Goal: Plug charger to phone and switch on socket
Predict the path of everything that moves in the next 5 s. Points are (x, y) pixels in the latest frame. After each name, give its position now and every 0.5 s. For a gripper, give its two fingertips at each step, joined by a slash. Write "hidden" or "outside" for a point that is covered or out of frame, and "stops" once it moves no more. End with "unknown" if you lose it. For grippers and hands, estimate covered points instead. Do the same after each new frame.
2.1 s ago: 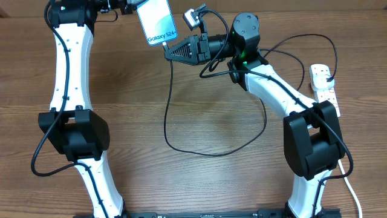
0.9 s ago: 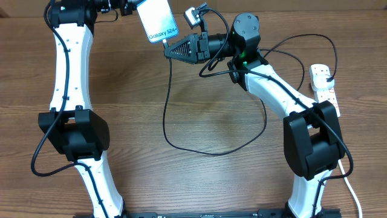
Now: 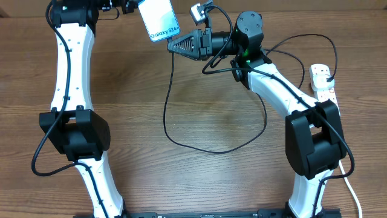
Galaxy smartphone: (157, 13) (152, 10) (156, 10) (156, 10) (156, 9) (159, 8) (166, 8) (160, 9) (147, 10) (142, 10) (142, 10)
black charger cable: (262, 103) (262, 103) (262, 103) (262, 103) (262, 103) (259, 101) (249, 94) (247, 94) (247, 94) (251, 97) (258, 104)
robot's right gripper: (169, 47)/(169, 47) (170, 52)/(170, 52) (169, 47)/(169, 47) (169, 46)/(169, 46) (169, 45)/(169, 45) (169, 43)/(169, 43) (169, 43)/(169, 43) (168, 44)/(168, 44) (170, 42)/(170, 42) (187, 71)/(187, 71) (228, 98)/(228, 98)

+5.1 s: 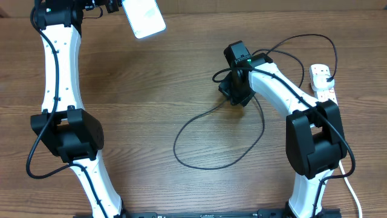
Galaxy smartphone: (141, 10) (141, 10) (141, 10) (141, 10) (141, 10) (141, 10) (143, 11) (154, 18) (165, 25) (168, 29) (168, 31)
black charger cable: (259, 105) (267, 108) (270, 112) (272, 114) (275, 117) (276, 120) stops
robot's left gripper: outside outside outside outside outside outside outside outside outside (174, 5)/(174, 5) (174, 9)/(174, 8)
robot's right gripper: (231, 98)/(231, 98) (240, 98)/(240, 98) (243, 93)/(243, 94) (249, 91)/(249, 91) (211, 101)/(211, 101) (182, 97)/(182, 97) (180, 90)/(180, 90) (178, 80)/(178, 80) (177, 77)/(177, 77) (176, 74)/(176, 74) (176, 73)/(176, 73)

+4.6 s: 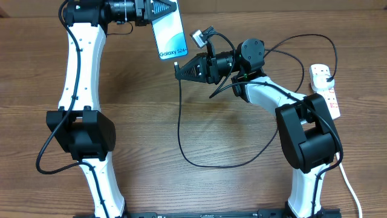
robot's right gripper: (176, 74)/(176, 74) (176, 73)/(176, 73) (176, 71)/(176, 71) (175, 70)/(175, 70) (176, 70)/(176, 70) (177, 70)/(177, 70) (179, 70)/(179, 70) (179, 69)/(179, 69) (179, 69)/(179, 69) (179, 66)/(179, 66) (179, 65)/(179, 65)

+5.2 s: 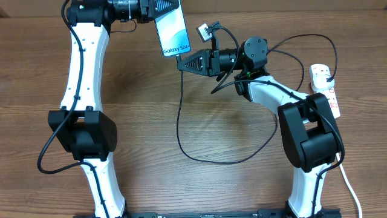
Galaxy smartphone: (171, 27) (171, 26) (170, 26) (172, 26) (171, 29) (158, 31) (162, 44) (171, 60) (172, 81) (172, 94) (177, 95)
robot's left gripper: (178, 4)/(178, 4) (177, 4)/(177, 3) (177, 3)/(177, 3) (178, 4)/(178, 4) (178, 6)/(178, 5) (155, 7)/(155, 6) (161, 26)/(161, 25) (175, 49)/(175, 48) (176, 70)/(176, 70) (174, 85)/(175, 85) (182, 85)/(183, 85)
robot's right gripper: (179, 64)/(179, 64) (179, 62)/(179, 62) (178, 61)/(178, 61) (179, 55)/(178, 55) (181, 48)/(181, 50) (189, 48)/(192, 58) (195, 78)/(207, 89) (202, 92)/(220, 98) (205, 93)/(224, 97) stops

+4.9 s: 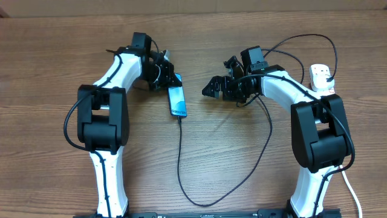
Galaxy smartphone: (177, 95) (182, 95) (187, 97) (188, 99) (188, 99) (188, 100) (187, 101) stops
robot's left gripper: (181, 85)/(181, 85) (186, 84)/(187, 84) (190, 86)/(190, 86) (191, 89)/(191, 89) (190, 91)/(194, 88) (190, 92)/(197, 86) (184, 97)/(199, 87) (177, 99)/(197, 86) (173, 100)/(194, 87) (154, 109)/(179, 101) (130, 81)/(159, 77)

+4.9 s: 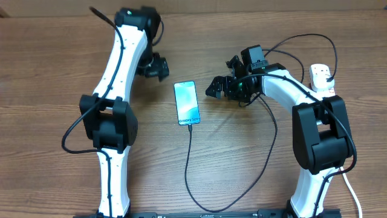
robot's left gripper: (131, 86)/(160, 81) (127, 65)/(159, 58) (134, 61)/(167, 54) stops
robot's right gripper: (209, 94)/(230, 97) (209, 94)/(230, 97) (209, 94)/(230, 97) (208, 93)/(228, 98) (233, 37)/(264, 39) (370, 11)/outside outside outside outside outside (372, 50)/outside

